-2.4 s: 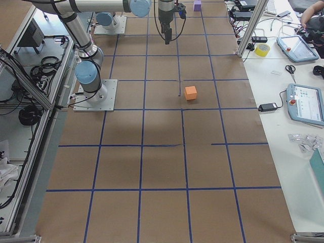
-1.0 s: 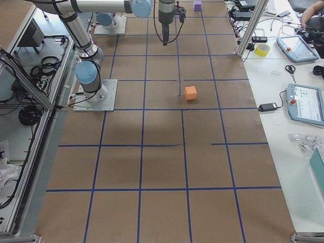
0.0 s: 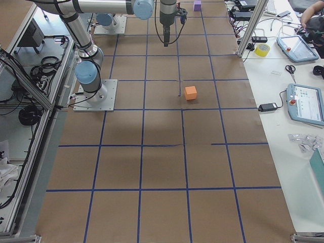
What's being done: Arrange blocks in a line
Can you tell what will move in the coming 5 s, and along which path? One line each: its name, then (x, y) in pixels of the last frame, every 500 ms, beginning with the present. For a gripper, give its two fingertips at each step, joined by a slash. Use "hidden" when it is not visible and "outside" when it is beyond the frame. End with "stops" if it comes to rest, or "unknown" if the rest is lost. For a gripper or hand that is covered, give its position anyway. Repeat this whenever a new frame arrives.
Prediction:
orange block: (190, 93) (190, 93) (190, 93) (190, 93) (190, 93) (190, 93) (190, 93) (190, 93) (191, 91) (192, 79) (193, 63)
robot's left gripper: outside outside outside outside outside outside stops
robot's right gripper: (166, 36)/(166, 47) (170, 39)/(170, 49) (178, 47)/(180, 58) (190, 63)/(193, 73) (195, 75)/(200, 84) (195, 83)/(199, 93) (193, 86)/(197, 96) (192, 88)/(195, 98) (192, 90)/(194, 96) (194, 75)/(196, 81) (195, 55)/(196, 60)

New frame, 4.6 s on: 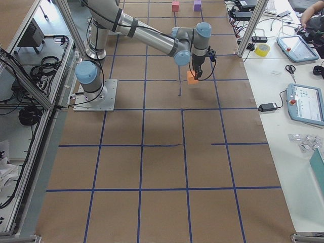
orange block: (192, 77) (193, 60) (192, 49) (191, 48) stops
robot's left gripper: outside/(161, 1) outside/(163, 0) outside outside outside outside outside outside (187, 5)/(188, 11) (195, 22)/(195, 28) (196, 35)/(196, 41)
robot's right gripper: (194, 71)/(196, 76) (195, 52)/(196, 57) (195, 45)/(195, 50) (193, 44)/(193, 49) (192, 42)/(192, 49) (193, 34)/(193, 42) (195, 29)/(196, 37) (185, 33)/(186, 42) (182, 35)/(183, 44) (174, 35)/(175, 45) (169, 36)/(170, 46)

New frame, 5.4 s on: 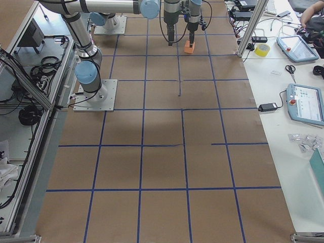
orange block: (189, 47) (189, 47) (190, 44) (192, 35) (194, 26) (194, 16) (193, 5) (190, 3) (187, 2) stops
robot's left gripper: (191, 41)/(191, 47) (189, 43)/(189, 49) (192, 43)/(192, 49) (191, 44)/(191, 48) (195, 33)/(196, 36) (196, 13)/(198, 16) (194, 5)/(195, 8) (192, 1)/(193, 4) (189, 0)/(190, 3) (187, 4)/(189, 7) (187, 5)/(188, 8)

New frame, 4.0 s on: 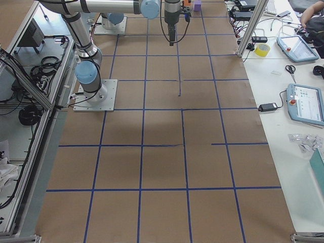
robot's left gripper: (189, 1)/(190, 3) (187, 4)/(189, 7) (187, 6)/(188, 8) (187, 6)/(188, 9) (186, 5)/(188, 9) outside/(187, 3) outside outside outside stops

